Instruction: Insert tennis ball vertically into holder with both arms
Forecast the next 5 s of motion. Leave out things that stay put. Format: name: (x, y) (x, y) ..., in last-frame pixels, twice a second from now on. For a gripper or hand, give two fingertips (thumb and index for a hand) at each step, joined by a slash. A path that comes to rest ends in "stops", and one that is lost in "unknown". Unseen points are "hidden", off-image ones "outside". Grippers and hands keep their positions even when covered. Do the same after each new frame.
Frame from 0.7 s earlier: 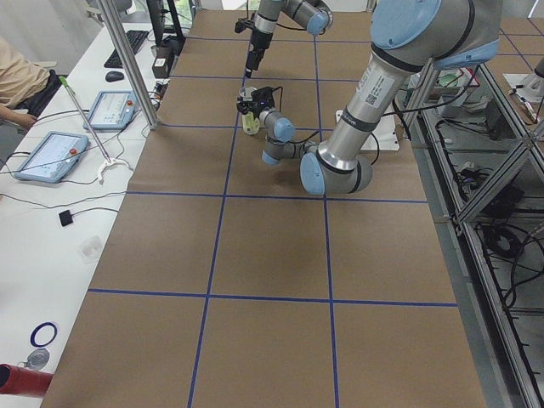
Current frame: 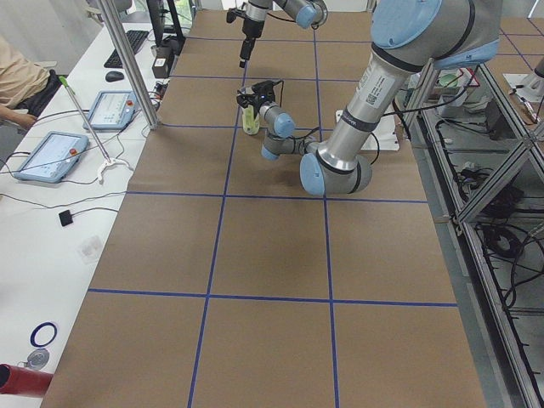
hand on the left: (36, 118)/(36, 125) (36, 118)/(36, 125) (36, 118)/(36, 125) (36, 118)/(36, 125) (36, 118)/(36, 125) (36, 118)/(36, 125) (36, 118)/(36, 125) (37, 116)/(37, 123) (40, 111)/(39, 117) (44, 105)/(42, 111) (48, 96)/(49, 102)
robot's left gripper: (239, 91)/(257, 85) (237, 85)/(255, 79) (225, 89)/(244, 84) (206, 107)/(226, 102) (175, 138)/(199, 133) (156, 180)/(182, 168) (140, 215)/(168, 198) (139, 253)/(167, 236) (139, 283)/(168, 265) (154, 286)/(180, 264) (200, 313)/(219, 285)
robot's right gripper: (242, 68)/(247, 60) (232, 49)/(235, 42) (228, 27)/(229, 19) (239, 13)/(237, 5) (256, 7)/outside (261, 8)/(258, 1) stops

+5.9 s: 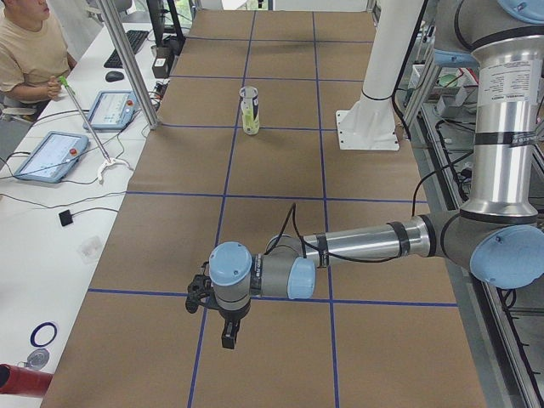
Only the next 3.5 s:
robot's left gripper: (232, 340)/(240, 308) (237, 321)/(242, 289) (236, 318)/(242, 286) (231, 314)/(239, 283) (231, 314)/(238, 282) (231, 314)/(239, 283) (234, 316)/(241, 284) (237, 318)/(244, 286)

